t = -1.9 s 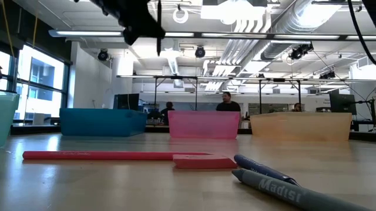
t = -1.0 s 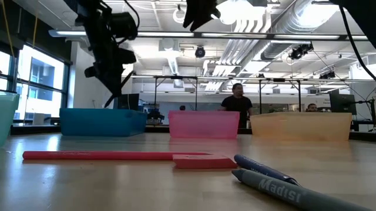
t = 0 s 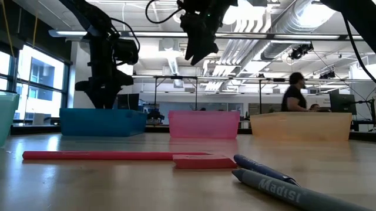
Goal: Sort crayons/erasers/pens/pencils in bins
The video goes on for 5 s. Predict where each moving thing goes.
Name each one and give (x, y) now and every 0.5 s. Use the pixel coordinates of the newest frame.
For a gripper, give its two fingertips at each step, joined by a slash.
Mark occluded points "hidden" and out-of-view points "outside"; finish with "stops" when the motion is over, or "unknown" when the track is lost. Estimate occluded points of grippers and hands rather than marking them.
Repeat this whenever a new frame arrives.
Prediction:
red pencil: (118, 155) (118, 155) (118, 155) (118, 155) (118, 155) (118, 155) (119, 155) (119, 155) (120, 155) (134, 154) (143, 142)
robot's left gripper: (102, 113)/(109, 112) (101, 92)/(106, 91) (89, 80)/(92, 78) stops
robot's right gripper: (187, 60)/(192, 65) (182, 53)/(187, 59) (190, 58)/(194, 65) (195, 40)/(196, 51) (203, 66)/(198, 75) (205, 128)/(201, 127) (208, 154)/(204, 150) (216, 178)/(214, 175) (217, 176)/(217, 175) (214, 156)/(214, 156) (216, 152)/(216, 152)

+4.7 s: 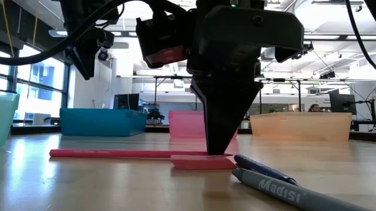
red pencil: (140, 154) (144, 135) (147, 116) (165, 94) (187, 91) (212, 91) (254, 90) (279, 98) hidden hidden hidden
robot's left gripper: (88, 79)/(91, 77) (88, 79)/(91, 77) (88, 79)/(91, 77) (88, 78)/(91, 77) (89, 78)/(91, 77) (89, 78)/(91, 77) (90, 78)/(93, 77) (89, 79)/(95, 76) (101, 76)/(108, 72) (100, 73)/(109, 68) (74, 73)/(84, 70)
robot's right gripper: (216, 154)/(216, 154) (219, 151)/(219, 151) (212, 118)/(212, 118) (213, 91)/(213, 91) (227, 88)/(227, 88) (243, 88)/(243, 88) (277, 84)/(277, 84) (300, 99)/(300, 99) (310, 113)/(310, 113) (305, 122)/(306, 122) (296, 113)/(300, 114)

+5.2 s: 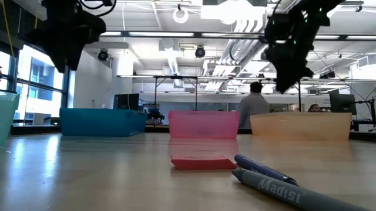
dark blue crayon: (267, 172) (267, 172) (267, 172) (267, 172) (267, 172) (267, 172) (267, 172) (272, 173) (291, 172) (307, 169) (295, 146)
robot's left gripper: (63, 73)/(74, 71) (59, 70)/(65, 67) (44, 64)/(43, 59) (41, 63)/(37, 57) (45, 64)/(44, 60) (50, 67)/(48, 66) (57, 70)/(55, 69) (60, 70)/(59, 69) (61, 70)/(58, 69) (56, 70)/(51, 68) (63, 64)/(54, 57)
robot's right gripper: (280, 95)/(284, 97) (257, 54)/(260, 60) (238, 10)/(243, 21) (246, 19)/(256, 28) (242, 32)/(256, 41) (234, 63)/(255, 72) (242, 121)/(269, 127) (248, 167)/(277, 170) (286, 172)/(291, 172) (300, 174)/(301, 174) (296, 164)/(297, 164)

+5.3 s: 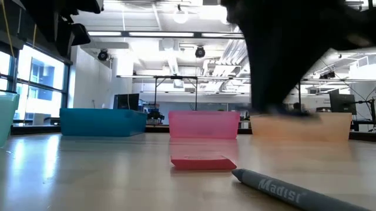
robot's left gripper: (65, 56)/(54, 45) (88, 21)/(73, 1) outside outside outside outside outside outside outside outside outside
robot's right gripper: (268, 116)/(268, 116) outside outside outside outside outside outside outside outside outside outside

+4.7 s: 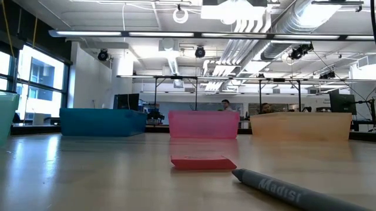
pink eraser: (203, 162) (203, 162) (203, 162) (203, 162) (203, 162) (203, 162) (203, 162) (207, 161) (172, 104) (180, 90) (190, 83)
robot's left gripper: outside outside outside outside outside outside outside outside outside outside (79, 3)/outside
robot's right gripper: outside outside outside/(192, 13) (209, 56)/(204, 69) (215, 137)/(208, 136) (212, 173)/(207, 165) (221, 179)/(220, 177) (212, 158)/(212, 157) (176, 105)/(178, 106) (176, 68)/(178, 69) (190, 80)/(192, 81)

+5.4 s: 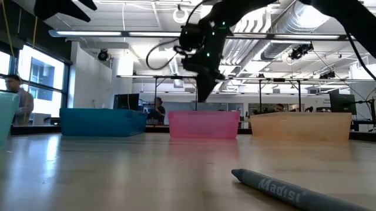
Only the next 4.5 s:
pink eraser: (200, 101) (203, 112) hidden hidden hidden hidden hidden hidden hidden hidden
robot's left gripper: (90, 19)/(95, 9) (100, 39)/(108, 33) (108, 56)/(117, 52) (113, 37)/(120, 28) (102, 25)/(105, 16) (90, 36)/(90, 30) (92, 37)/(92, 31) stops
robot's right gripper: (200, 98)/(201, 98) (204, 113)/(205, 113) (203, 114)/(206, 114) (200, 92)/(203, 93) (192, 70)/(200, 75) (193, 40)/(208, 50) outside outside outside outside

